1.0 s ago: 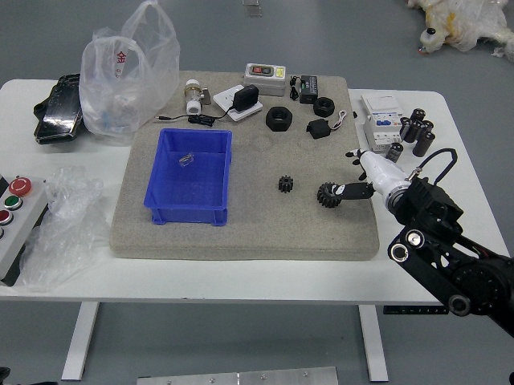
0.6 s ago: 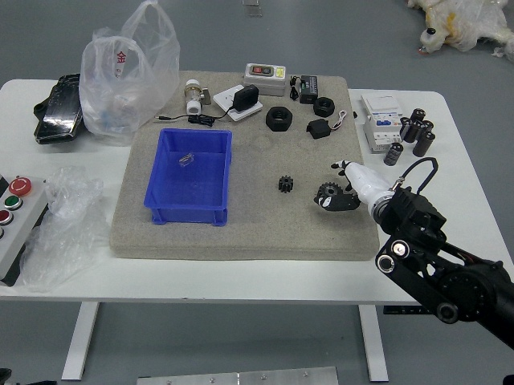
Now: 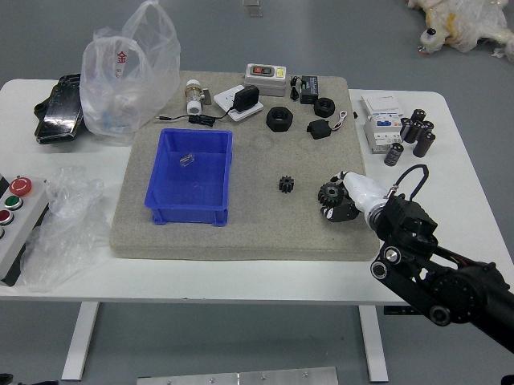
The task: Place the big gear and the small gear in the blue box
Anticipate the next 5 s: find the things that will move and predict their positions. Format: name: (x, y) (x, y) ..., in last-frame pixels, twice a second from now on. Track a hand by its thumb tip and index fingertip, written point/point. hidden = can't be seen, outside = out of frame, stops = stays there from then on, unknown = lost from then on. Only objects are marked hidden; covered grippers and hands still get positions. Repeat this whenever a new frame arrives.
big black gear: (330, 194) (313, 180) (263, 153) (218, 153) (204, 167) (209, 178) (210, 189) stops
small black gear: (286, 184) (286, 184) (286, 184) (286, 184) hidden hidden (286, 184) (286, 184) (286, 184) (285, 182) (273, 163)
white and black robot hand: (323, 209)/(332, 180) (310, 194)/(312, 165) (261, 168)/(262, 137) (221, 171)/(213, 136) (209, 185)/(197, 147) (217, 185)/(206, 137) (238, 176)/(233, 127) (269, 187)/(272, 147) (277, 194)/(278, 167) (281, 188)/(282, 172) (268, 169)/(269, 153)

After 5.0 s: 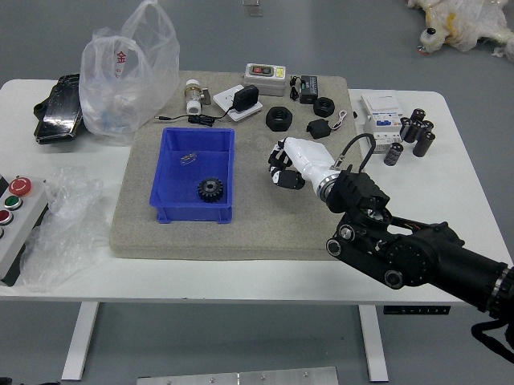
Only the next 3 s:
small black gear: (277, 164) (214, 154) (198, 168) (170, 204) stops
white and black robot hand: (272, 169)/(273, 153) (212, 161)/(206, 145) (198, 176)/(191, 160) (203, 165)/(194, 142) (279, 108)/(275, 79) (375, 95)/(375, 61) (421, 122)/(432, 88)

